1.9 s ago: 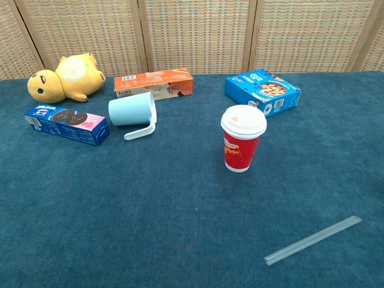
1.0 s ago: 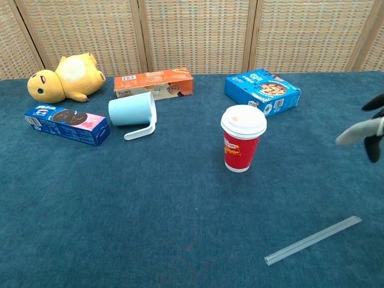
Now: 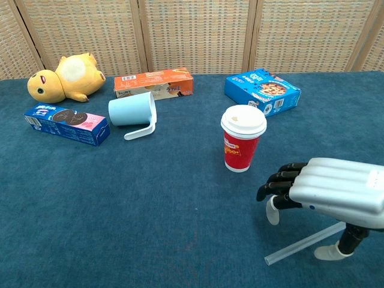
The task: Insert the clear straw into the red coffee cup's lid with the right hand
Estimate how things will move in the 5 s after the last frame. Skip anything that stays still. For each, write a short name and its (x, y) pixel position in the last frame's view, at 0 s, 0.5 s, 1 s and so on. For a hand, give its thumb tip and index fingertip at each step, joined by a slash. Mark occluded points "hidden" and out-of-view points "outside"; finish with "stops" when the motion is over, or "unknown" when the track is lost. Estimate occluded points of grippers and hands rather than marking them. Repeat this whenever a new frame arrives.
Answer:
clear plastic straw: (314, 240) (314, 240) (314, 240) (316, 239) (318, 240) (323, 243) (331, 238) (360, 178) (371, 98) (304, 45) (258, 38)
five-fingered robot hand: (316, 253)/(275, 224) (301, 255)/(277, 236) (301, 259)/(286, 244) (303, 261)/(290, 247) (302, 262)/(294, 250) (301, 262)/(301, 253) (304, 257)/(305, 247) (329, 187)/(333, 177) (342, 96)/(351, 86) (281, 21)/(293, 14) (238, 4)/(250, 0)

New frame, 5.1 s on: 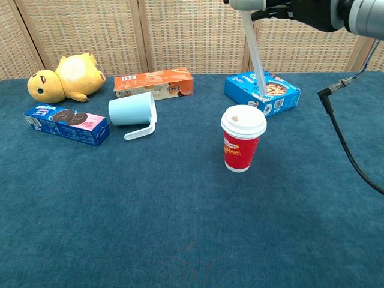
clear plastic straw: (251, 38) (220, 43) (210, 51) (217, 54) (223, 59) (223, 64) (224, 73) (234, 87) (236, 101) (234, 109) (235, 119)
five-fingered robot hand: (230, 3)/(242, 0) (200, 15)/(212, 7) (192, 25)/(203, 16) (199, 29)/(210, 21) (205, 36)/(217, 29) (206, 45)/(217, 37) (208, 52)/(219, 45) (218, 67)/(228, 60) (221, 82)/(230, 74) (221, 89)/(228, 81) (221, 96)/(223, 87)

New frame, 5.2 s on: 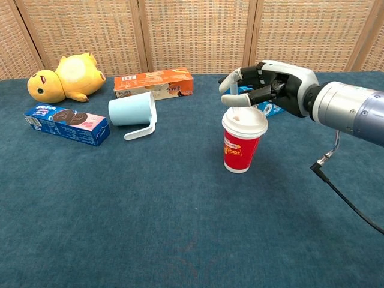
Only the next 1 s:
five-fingered robot hand: (221, 99)/(220, 91) (220, 106)/(216, 88) (230, 107)/(221, 53)

